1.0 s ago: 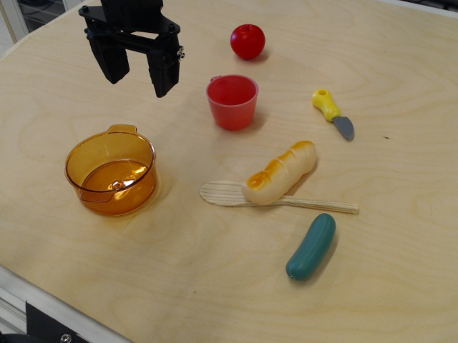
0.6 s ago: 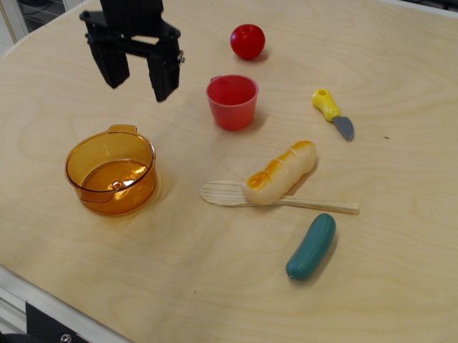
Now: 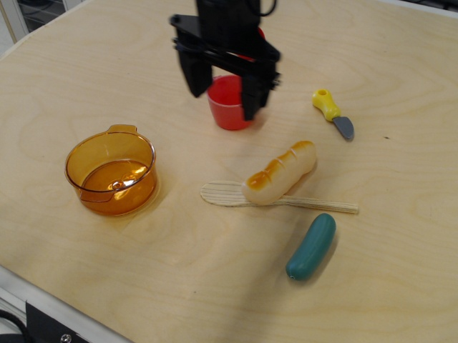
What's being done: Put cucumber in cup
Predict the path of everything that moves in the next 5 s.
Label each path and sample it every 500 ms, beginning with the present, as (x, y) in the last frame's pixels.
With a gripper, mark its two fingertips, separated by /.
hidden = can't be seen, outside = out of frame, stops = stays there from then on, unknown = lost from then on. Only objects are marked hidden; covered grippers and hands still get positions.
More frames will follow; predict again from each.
green toy cucumber: (313, 247) (313, 247) (313, 247) (313, 248) (311, 244) (307, 232) (279, 180) (246, 117) (221, 82) (227, 67) (232, 79)
black robot gripper: (197, 96)/(248, 120) (298, 164)/(352, 197) (307, 208)/(361, 243) (299, 235)/(350, 267) (305, 232)/(345, 256) (303, 222)/(337, 238) (275, 171)/(306, 183) (242, 109)/(271, 119) (216, 76)/(242, 83) (221, 61)/(246, 67) (220, 62)/(256, 71)

